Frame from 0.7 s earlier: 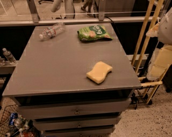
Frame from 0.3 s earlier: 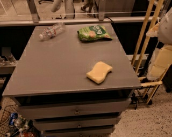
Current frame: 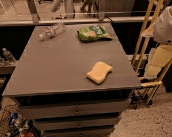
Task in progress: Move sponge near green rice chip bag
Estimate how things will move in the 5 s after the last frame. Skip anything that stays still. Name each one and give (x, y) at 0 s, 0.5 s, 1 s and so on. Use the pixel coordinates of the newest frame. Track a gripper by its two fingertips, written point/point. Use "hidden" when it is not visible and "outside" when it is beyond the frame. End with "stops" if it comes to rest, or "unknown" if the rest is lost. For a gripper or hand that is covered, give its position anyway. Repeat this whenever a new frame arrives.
yellow sponge: (99, 72) (99, 72) (99, 72) (99, 72) (99, 72) (99, 73) (100, 68) (103, 63) (106, 58) (109, 50) (108, 42)
robot gripper: (142, 35)/(147, 78) (119, 39)/(129, 74) (106, 45)/(117, 75) (102, 50)/(114, 79) (101, 55)/(112, 79) (102, 61)/(108, 77) (104, 58)/(108, 71) (107, 55)/(111, 68) (111, 50)/(113, 62) (113, 45)/(115, 56) (113, 38)/(113, 48)

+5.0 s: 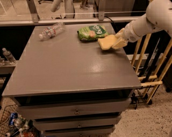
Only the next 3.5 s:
yellow sponge: (108, 42) (107, 39) (106, 39) (105, 40) (105, 42) stops
robot gripper: (113, 38)/(113, 48) (112, 35)/(112, 45) (111, 34)/(111, 44) (110, 35)/(110, 46) (112, 31)/(110, 50) (114, 27)/(110, 53) (112, 24)/(108, 51) (111, 22)/(107, 49)

